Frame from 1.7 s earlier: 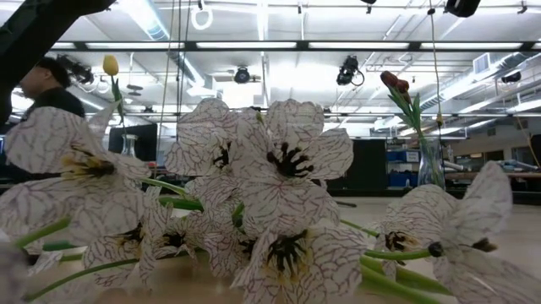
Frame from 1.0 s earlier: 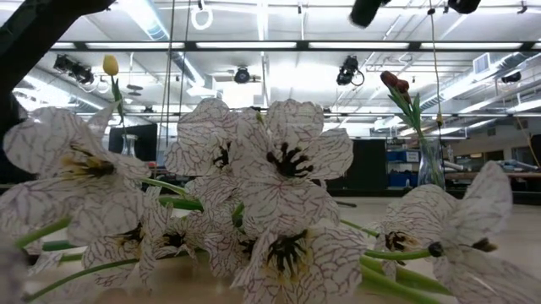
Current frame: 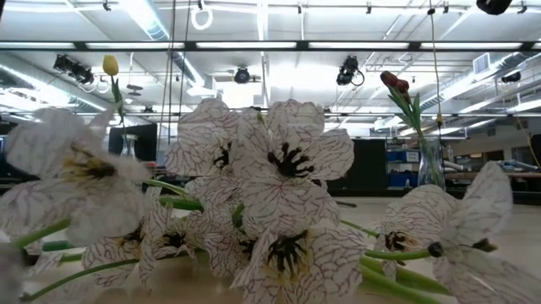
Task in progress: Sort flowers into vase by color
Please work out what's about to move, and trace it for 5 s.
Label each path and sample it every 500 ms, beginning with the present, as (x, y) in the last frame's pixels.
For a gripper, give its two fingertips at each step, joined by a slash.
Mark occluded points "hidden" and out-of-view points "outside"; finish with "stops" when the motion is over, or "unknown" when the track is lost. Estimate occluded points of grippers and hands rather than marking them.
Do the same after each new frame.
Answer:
robot's left gripper: outside outside outside outside (237, 15)/outside (253, 5)/outside outside outside outside outside outside

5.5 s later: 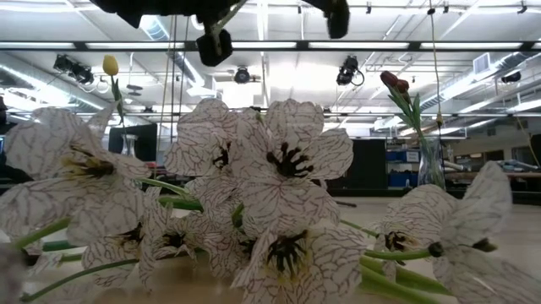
yellow tulip: (237, 7) (223, 15) (194, 25) (168, 41) (157, 53) (154, 68) (152, 79) (151, 79) (151, 80) (149, 83) (148, 84)
robot's left gripper: outside (245, 20)/(245, 20) (203, 21)/(203, 21) (173, 47)/(173, 47) (160, 58)/(161, 58) (156, 79)/(156, 79) (154, 82)/(154, 82) (153, 81)/(154, 81) (154, 83)/(154, 83) (152, 84)/(153, 84) (151, 86)/(152, 86)
robot's right gripper: outside outside outside/(362, 3) outside/(360, 19) outside/(361, 25) outside/(361, 25) outside/(361, 25) outside/(362, 26) outside/(362, 25) outside/(366, 23) outside/(375, 13)

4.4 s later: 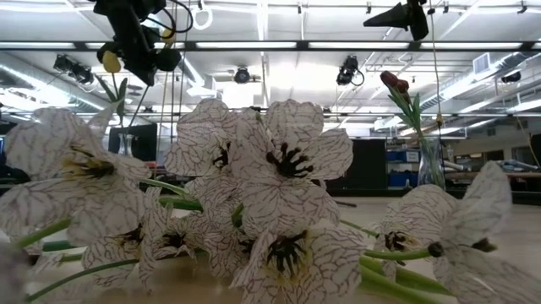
yellow tulip: (149, 83) (148, 84) (147, 87) (143, 99) (139, 111) (136, 120) stops
robot's left gripper: (152, 85)/(152, 85) (151, 86)/(152, 86) (151, 86)/(152, 86) (149, 86)/(153, 87) (147, 86)/(154, 87) (147, 84)/(157, 85) (153, 50)/(174, 47) outside outside (281, 37)/outside (175, 52)/(166, 2)
robot's right gripper: outside/(364, 24) outside/(375, 14) outside/(377, 13) outside/(382, 10) outside/(392, 8) outside/(392, 9) outside/(393, 12) outside/(391, 13) outside/(385, 4) outside/(389, 17) (378, 2)/(384, 34)

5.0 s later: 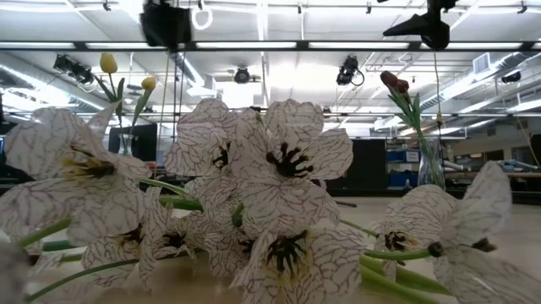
yellow tulip: (49, 247) (49, 247) (49, 247) (49, 247) (49, 247) (49, 247) (49, 247) (49, 246) (49, 244) hidden (94, 106)
robot's left gripper: (175, 52)/(166, 2) (13, 50)/outside outside outside outside outside outside outside outside (124, 181)/(124, 181) (218, 99)/(218, 99)
robot's right gripper: (378, 2)/(384, 34) (375, 5)/(381, 37) (378, 3)/(382, 35) outside/(387, 29) outside/(393, 21) outside/(396, 18) outside/(396, 18) outside/(397, 17) outside/(400, 15) outside/(401, 15) outside/(405, 22)

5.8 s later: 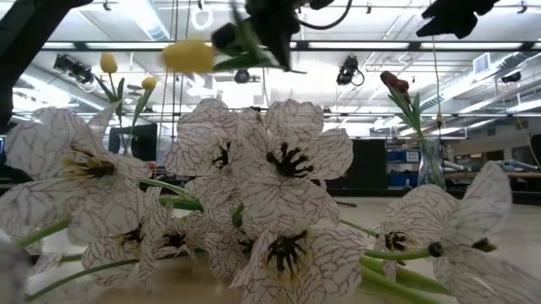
yellow tulip: (227, 57) (314, 35) (340, 21) (366, 7) (369, 7) (372, 7) (375, 7) (387, 8) (391, 9) (398, 10) (407, 10)
robot's left gripper: (287, 71)/(287, 71) (330, 58)/(330, 58) (367, 15)/(367, 15) outside outside outside outside outside (385, 3)/outside outside (351, 36)/(357, 21)
robot's right gripper: (422, 17)/(417, 35) (434, 54)/(426, 55) (430, 47)/(416, 42) outside outside outside outside outside outside outside outside

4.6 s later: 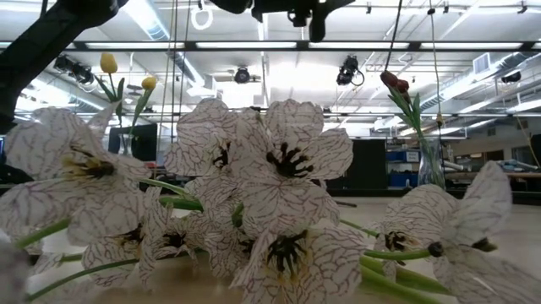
yellow tulip: (399, 10) (409, 10) (400, 10) (390, 14) (391, 16) (390, 19) (385, 20) (380, 19) (377, 19) hidden hidden
robot's left gripper: outside (345, 51)/(353, 38) (360, 29)/(368, 24) outside outside outside outside outside outside outside outside

